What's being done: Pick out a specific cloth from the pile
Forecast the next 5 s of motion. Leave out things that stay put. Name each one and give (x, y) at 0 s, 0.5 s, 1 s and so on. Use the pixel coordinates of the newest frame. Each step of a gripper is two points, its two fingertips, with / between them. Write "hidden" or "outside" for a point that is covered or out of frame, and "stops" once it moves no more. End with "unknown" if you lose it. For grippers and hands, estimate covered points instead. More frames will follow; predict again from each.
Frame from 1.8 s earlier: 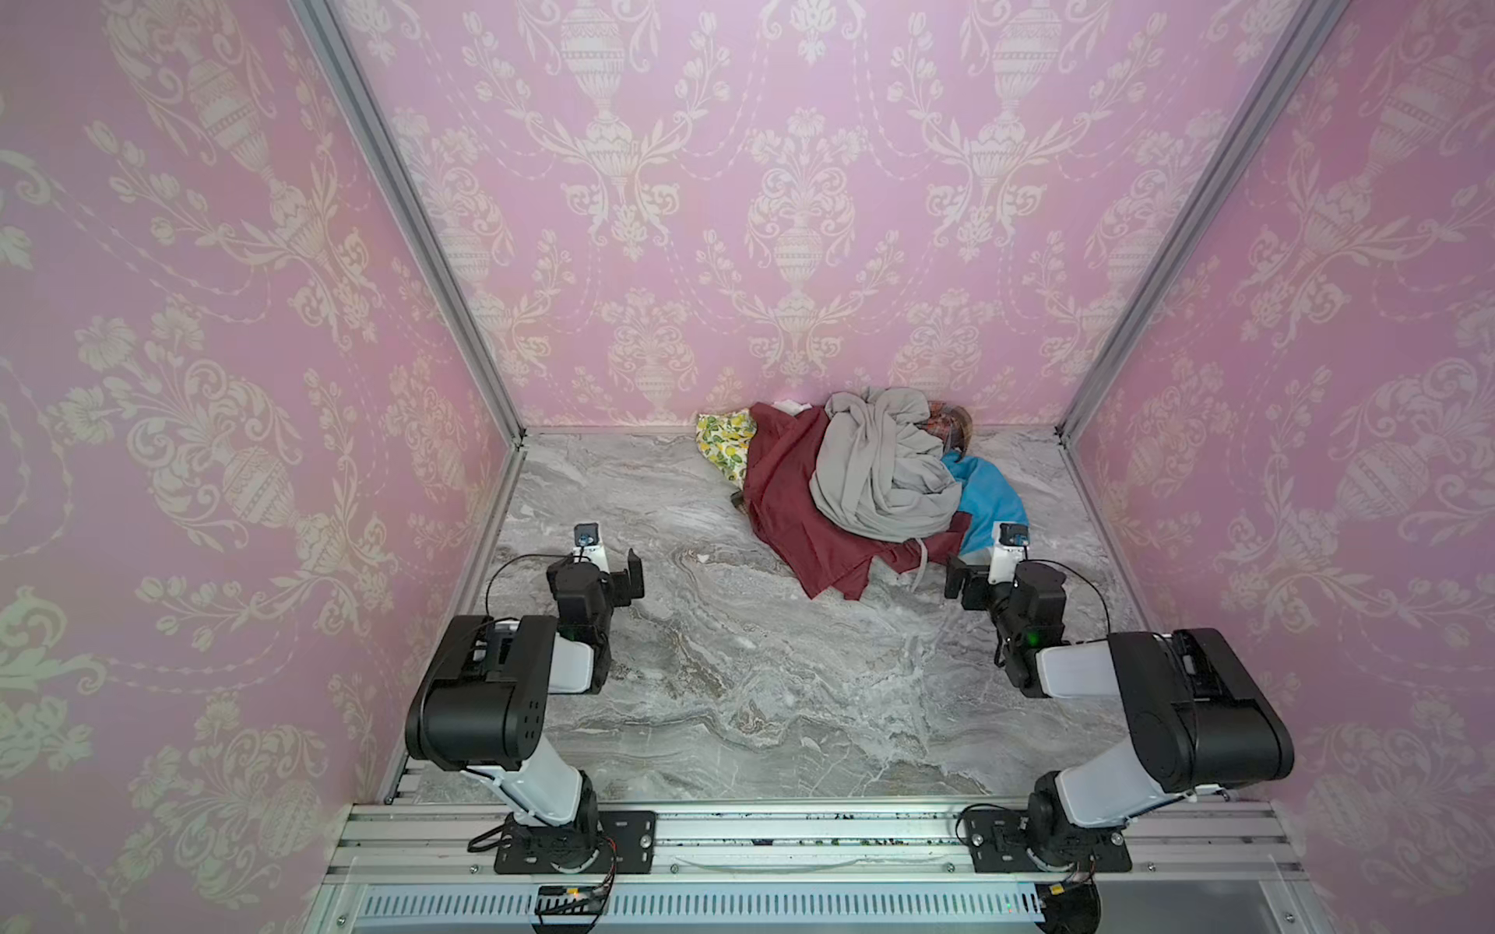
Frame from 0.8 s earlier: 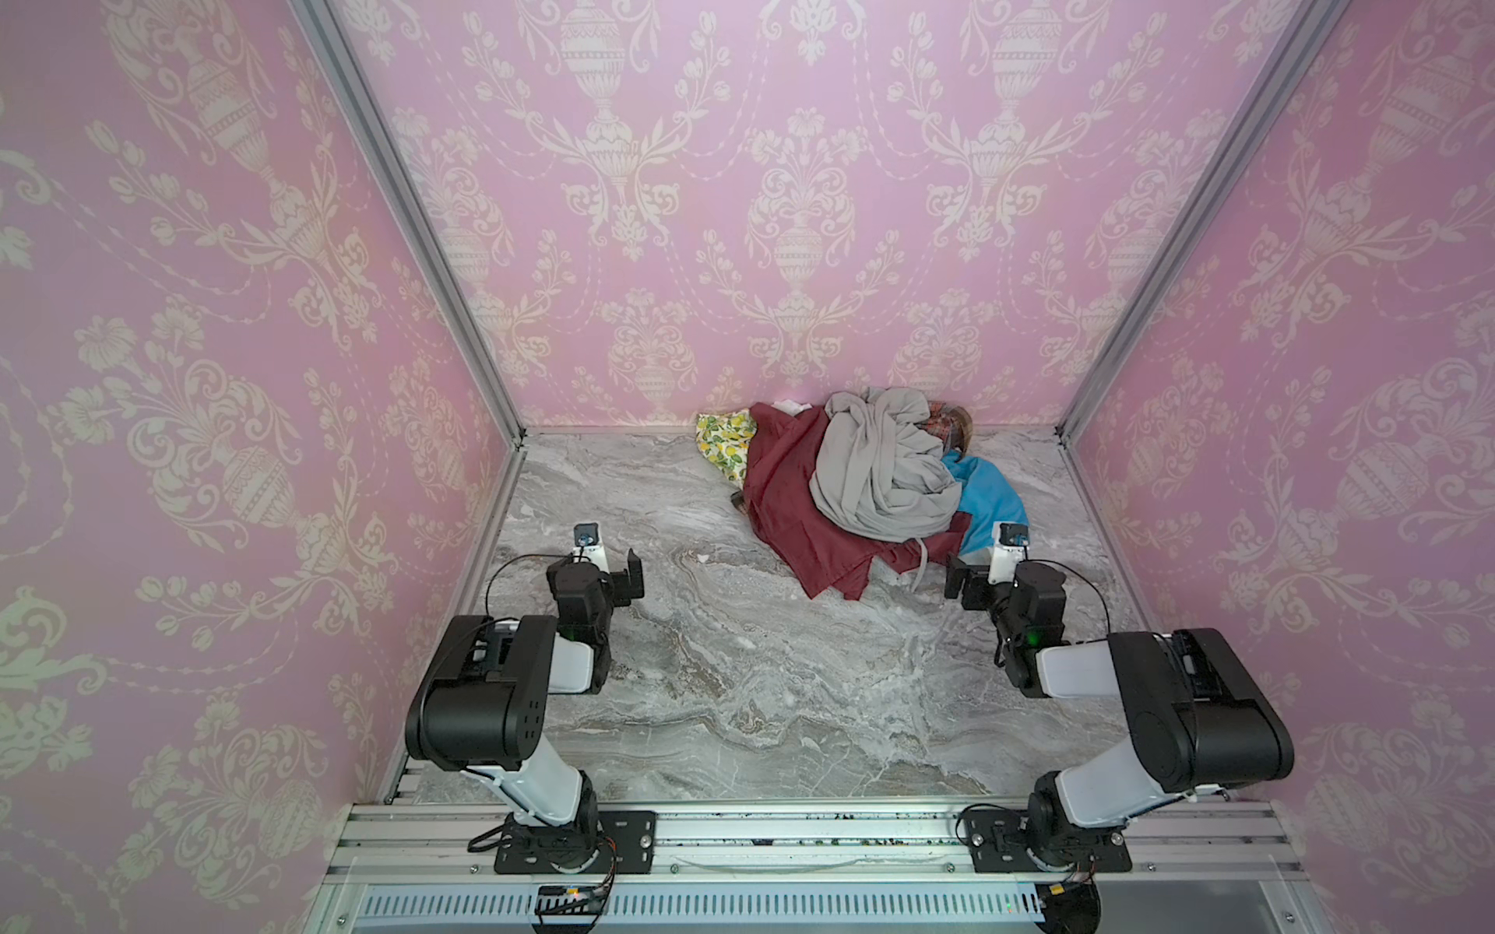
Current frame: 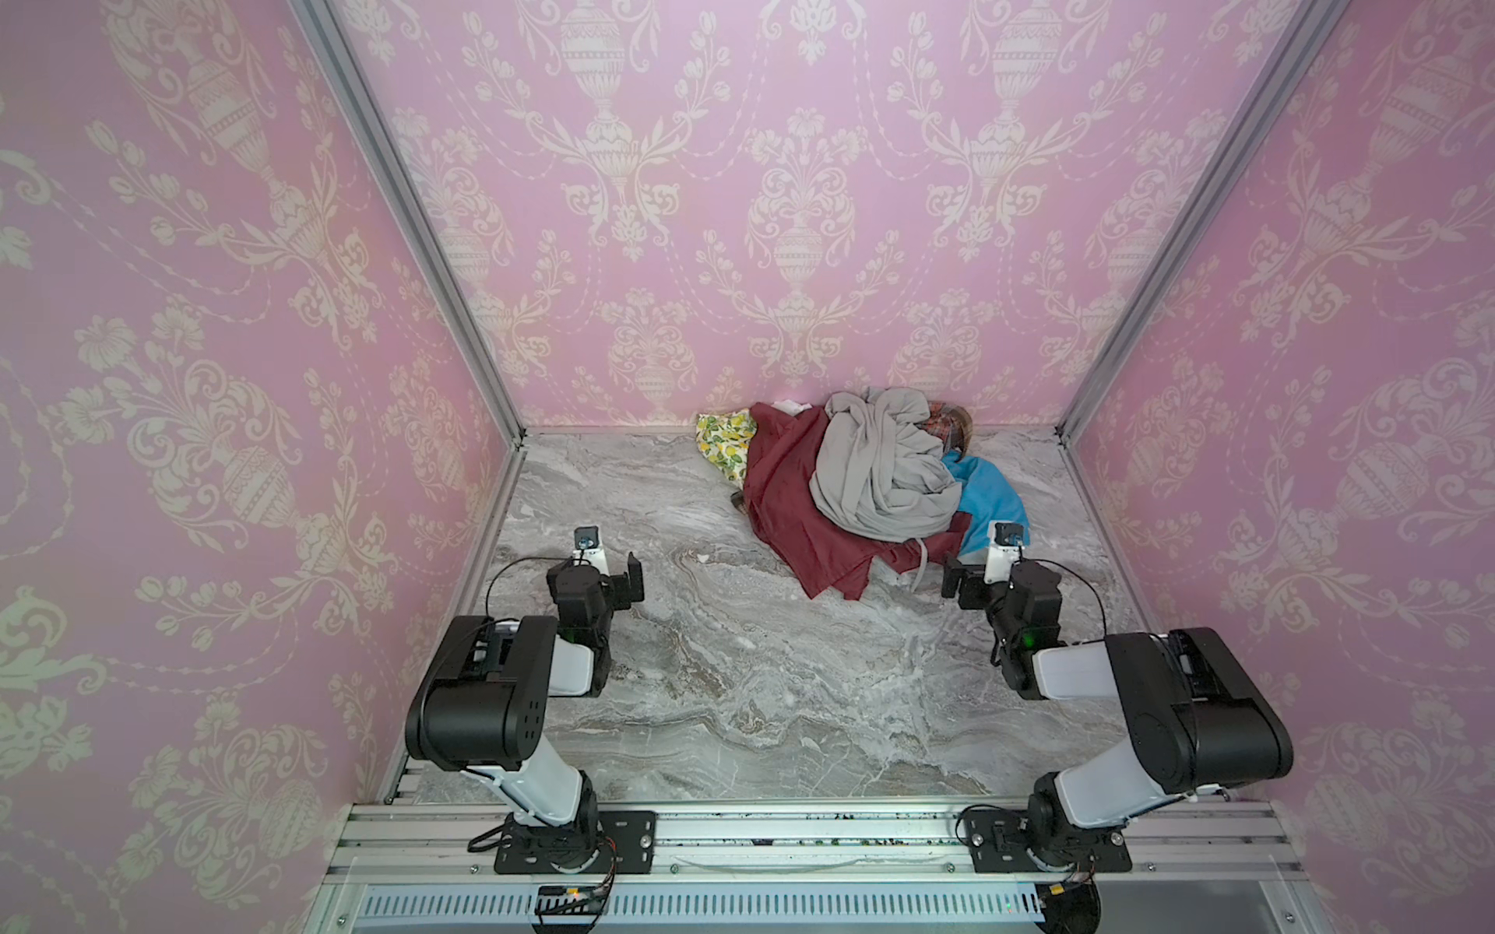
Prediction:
white cloth: (976, 556) (976, 556) (976, 556) (976, 556) (976, 556) (976, 556) (976, 555) (986, 518) (1004, 376) (975, 367) (956, 358)
blue cloth: (986, 500) (986, 500) (986, 500) (986, 500) (986, 500) (986, 500) (986, 500) (983, 486) (969, 444) (961, 457) (954, 467)
robot's left gripper: (575, 561)/(631, 557) (574, 561)/(630, 557) (576, 491)/(635, 483) (675, 469)/(734, 479) (765, 520)/(817, 552) (780, 549)/(829, 587) (785, 551)/(833, 589) (785, 553)/(833, 592) (804, 547)/(853, 584) (870, 452)/(923, 489) (943, 383)/(969, 397)
robot's right gripper: (946, 554)/(1001, 554) (949, 563)/(1008, 562) (957, 540)/(1020, 543) (1001, 482)/(1070, 494) (992, 510)/(1049, 526) (986, 578)/(1035, 598) (988, 578)/(1005, 585) (1010, 518)/(1012, 519) (1042, 332)/(1044, 333) (971, 302)/(972, 303) (973, 312)/(974, 313)

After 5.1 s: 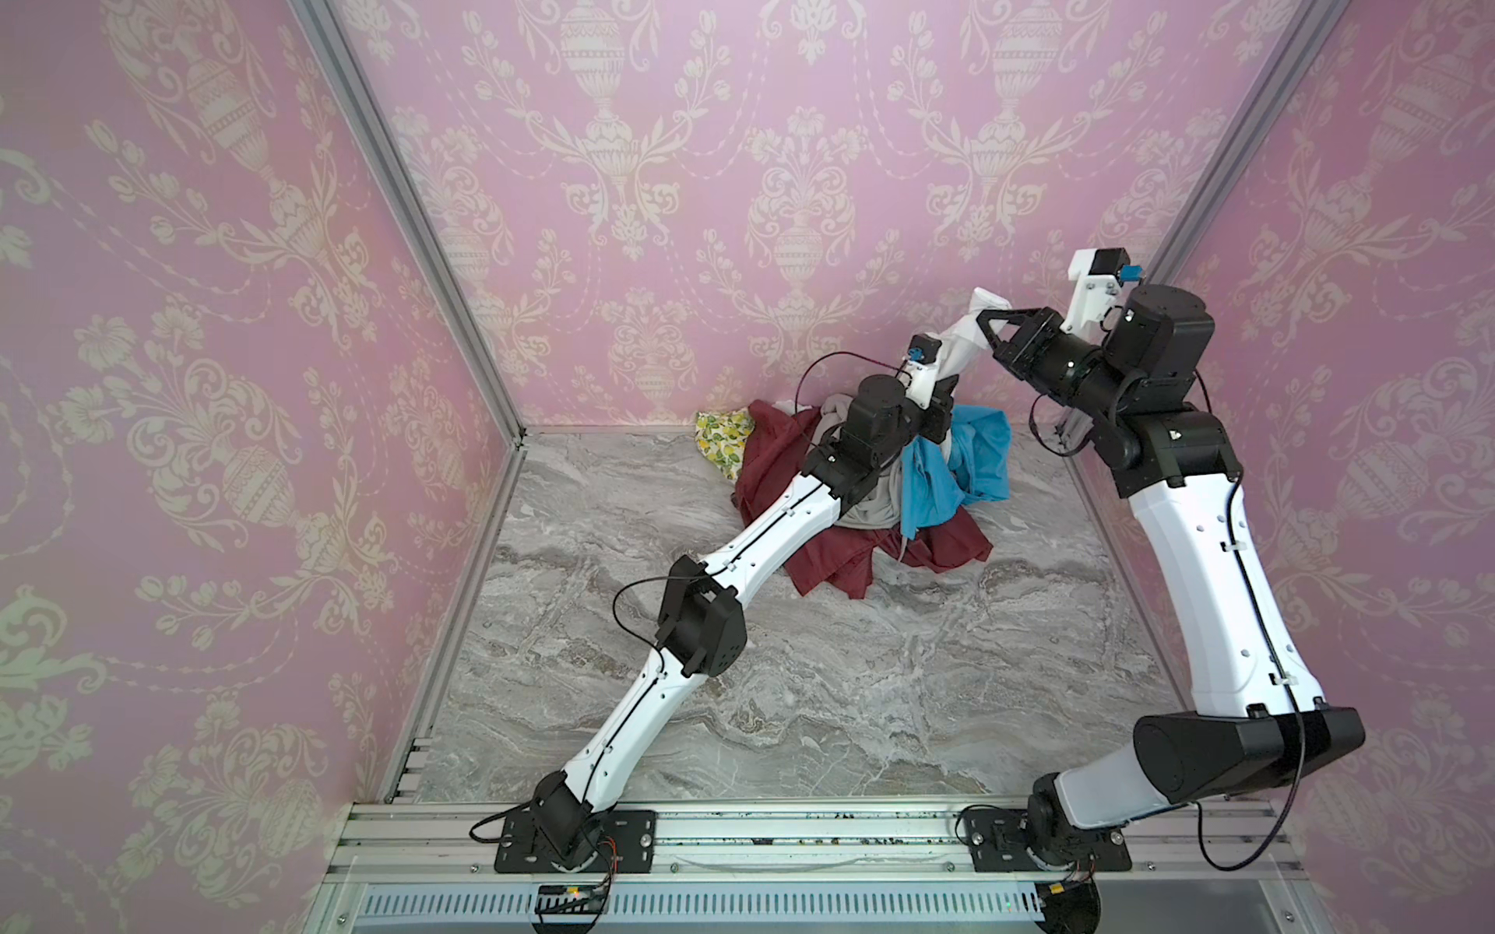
white cloth: (958, 357) (955, 381) (924, 393) (919, 394) (918, 395) (920, 399) (908, 396) (927, 417) (938, 436) stops
blue cloth: (953, 467) (941, 465) (923, 463) (915, 464) (913, 470) (911, 474) (945, 455) (991, 477) (1020, 490) stops
grey cloth: (864, 462) (860, 460) (848, 455) (839, 452) (836, 451) (834, 453) (825, 445) (832, 457) stops
robot's left gripper: (950, 375)/(955, 377) (924, 364)/(926, 364) (929, 344)/(931, 345) (928, 319)/(930, 319) (931, 322)/(933, 322) (929, 329)/(930, 330) (886, 324)/(888, 325) (893, 327)/(900, 328) (854, 409)/(899, 427) (805, 461)/(846, 486) (804, 467)/(843, 491)
robot's right gripper: (983, 316)/(984, 317) (953, 389)/(972, 406) (918, 434)/(945, 443) (912, 446)/(936, 449) (891, 443)/(909, 442) (899, 439)/(900, 439) (940, 346)/(941, 347) (953, 240)/(954, 241) (945, 301)/(946, 302) (954, 306)/(955, 307) (969, 302)/(970, 303)

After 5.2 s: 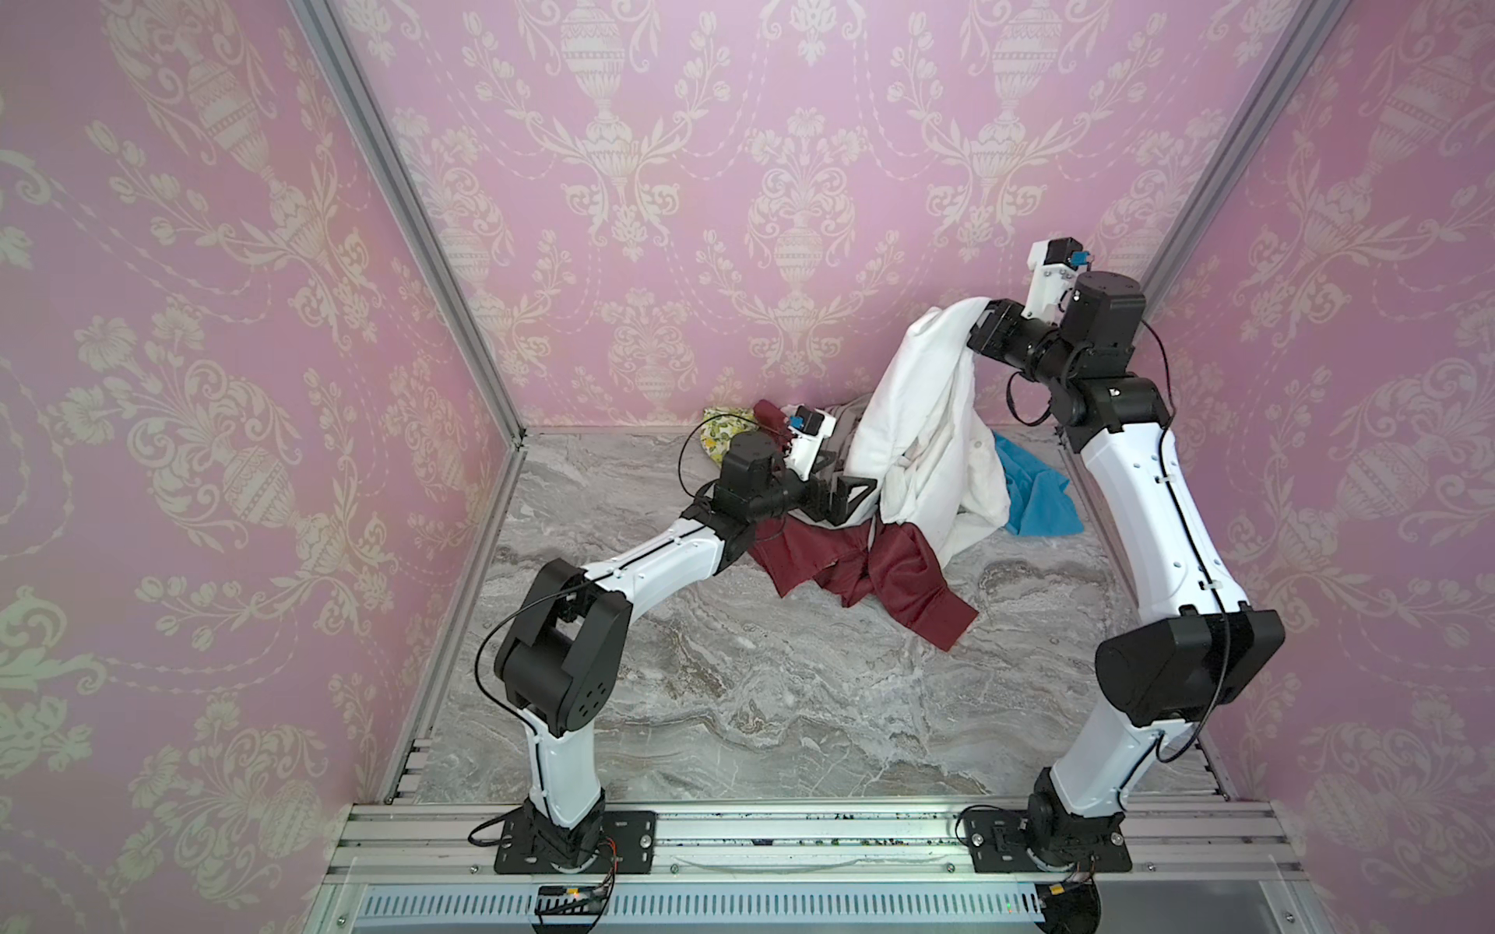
white cloth: (930, 434) (940, 434) (946, 434) (953, 448) (967, 413) (969, 409) (965, 412) (956, 410) (934, 406) (900, 365) (866, 345)
blue cloth: (1021, 490) (1021, 490) (1021, 490) (1021, 490) (990, 483) stops
robot's left gripper: (836, 458)/(875, 484) (903, 423)/(947, 448) (935, 437)/(953, 446) (943, 440)/(945, 441) (973, 345)/(976, 346) (981, 336)/(983, 337) (976, 340)/(979, 341) (964, 338)/(966, 338) (939, 316)/(942, 317) (888, 261)/(891, 262) (859, 249)/(862, 250)
robot's right gripper: (965, 307)/(966, 307) (953, 304)/(954, 305) (955, 305)/(956, 305) (981, 383)/(989, 388) (962, 454)/(1008, 471) (963, 460)/(1009, 469) (953, 465)/(1000, 469) (977, 449)/(1027, 449) (978, 466)/(1026, 463) (940, 502)/(987, 490) (869, 493)/(908, 485)

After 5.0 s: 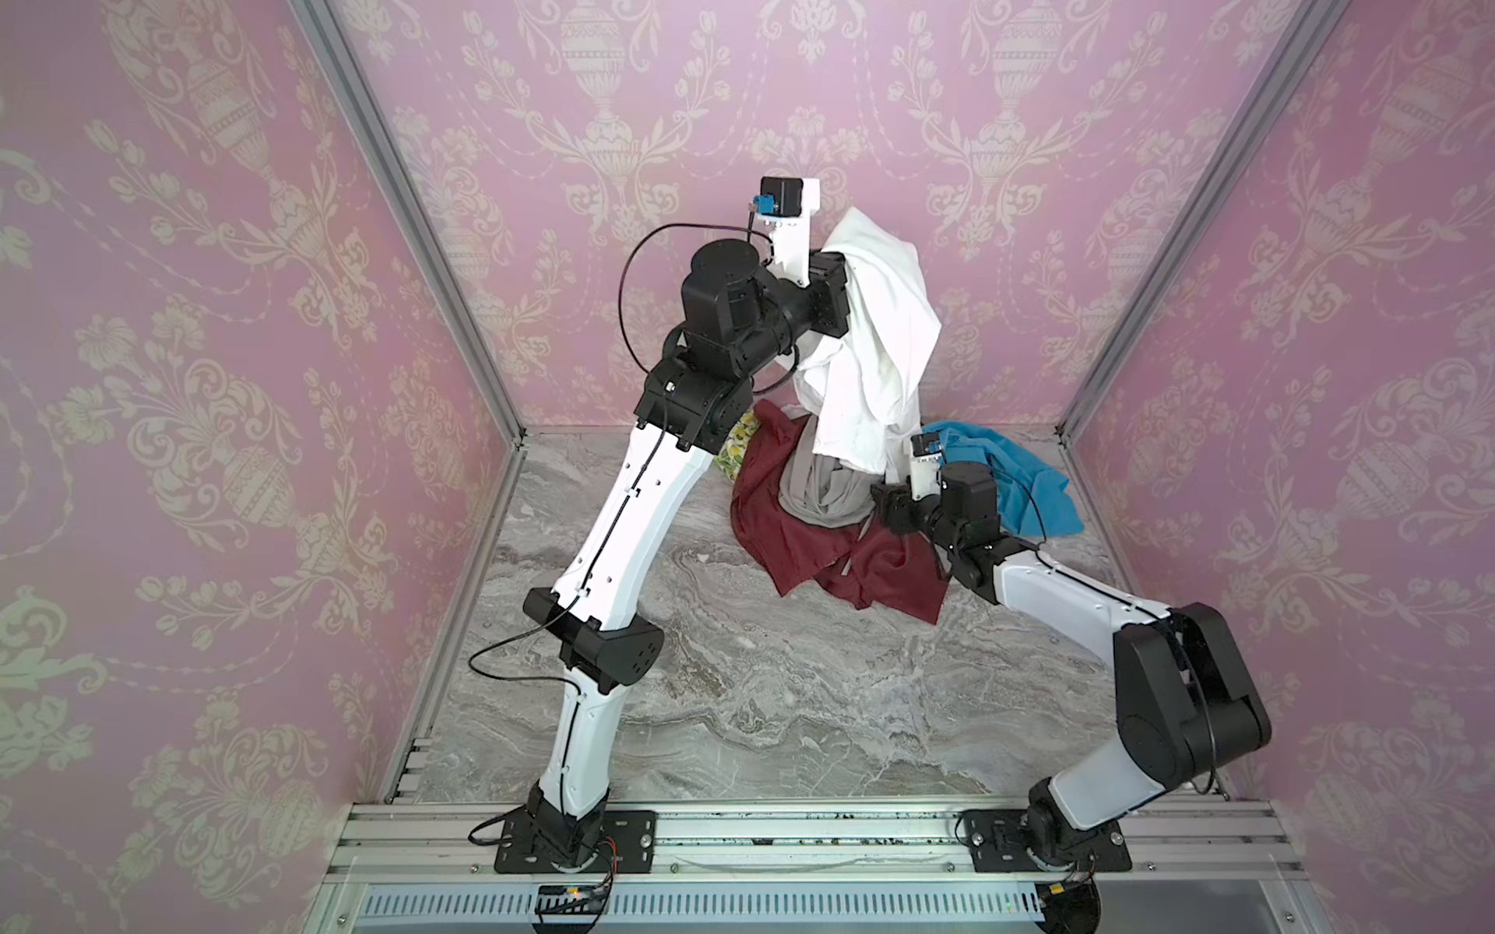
white cloth: (864, 343) (855, 398) (803, 435) (731, 453) (612, 540) (630, 607) (652, 636) stops
robot's left gripper: (859, 250)/(862, 251) (826, 308)/(829, 308) (791, 364)/(794, 364) (661, 377)/(664, 377) (522, 470)/(525, 469) (604, 568)/(606, 566) (614, 600)/(631, 590) (545, 576)/(589, 543) (531, 570)/(578, 536) (580, 567)/(640, 547) (615, 547)/(678, 549)
robot's right gripper: (873, 486)/(907, 479) (926, 386)/(928, 386) (943, 274)/(945, 273) (726, 350)/(729, 349) (556, 480)/(558, 479) (676, 554)/(678, 553) (670, 575)/(672, 575) (616, 580)/(622, 577) (629, 574)/(661, 560) (700, 554)/(740, 539) (777, 566)/(822, 552)

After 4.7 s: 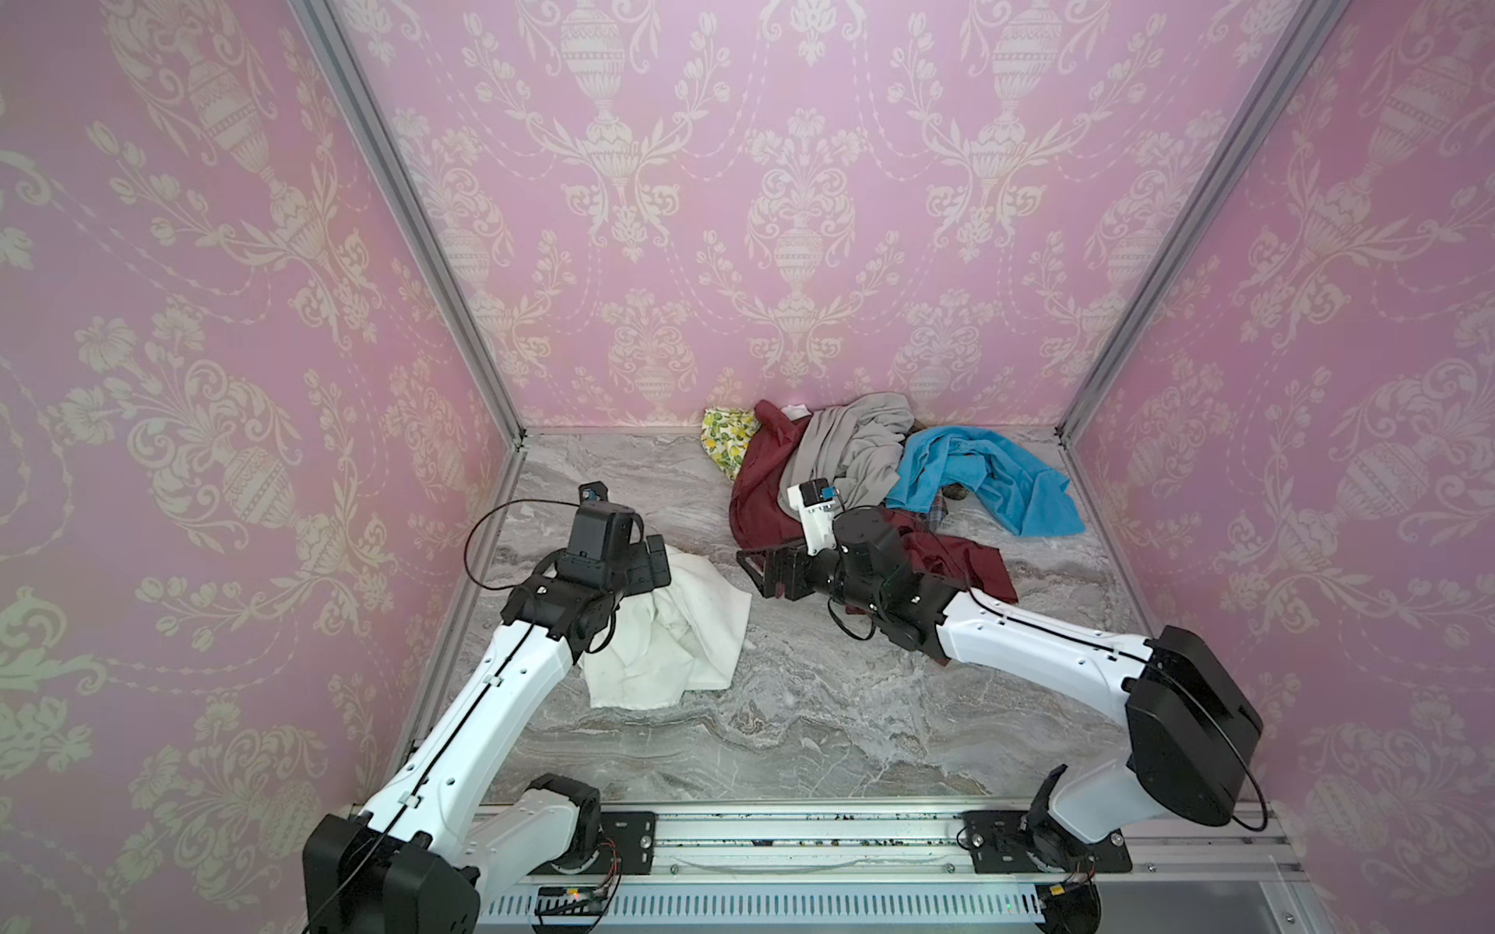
white cloth: (647, 628) (647, 628) (646, 626) (631, 588) (614, 548) (593, 517) (581, 512) stops
robot's left gripper: (595, 564)/(658, 552) (598, 563)/(661, 565) (592, 626)/(648, 613) (603, 623)/(637, 595) (588, 567)/(600, 529) (590, 539)/(585, 503) (585, 531)/(576, 494) (584, 531)/(584, 480) (581, 509)/(621, 471) (592, 503)/(650, 494) (583, 566)/(640, 561)
robot's right gripper: (737, 556)/(780, 543) (787, 567)/(832, 551) (793, 578)/(841, 560) (803, 569)/(850, 555) (800, 561)/(847, 550) (789, 541)/(832, 532) (787, 534)/(830, 525) (806, 534)/(851, 522) (866, 545)/(919, 531) (940, 563)/(1003, 555) (960, 568)/(1018, 570)

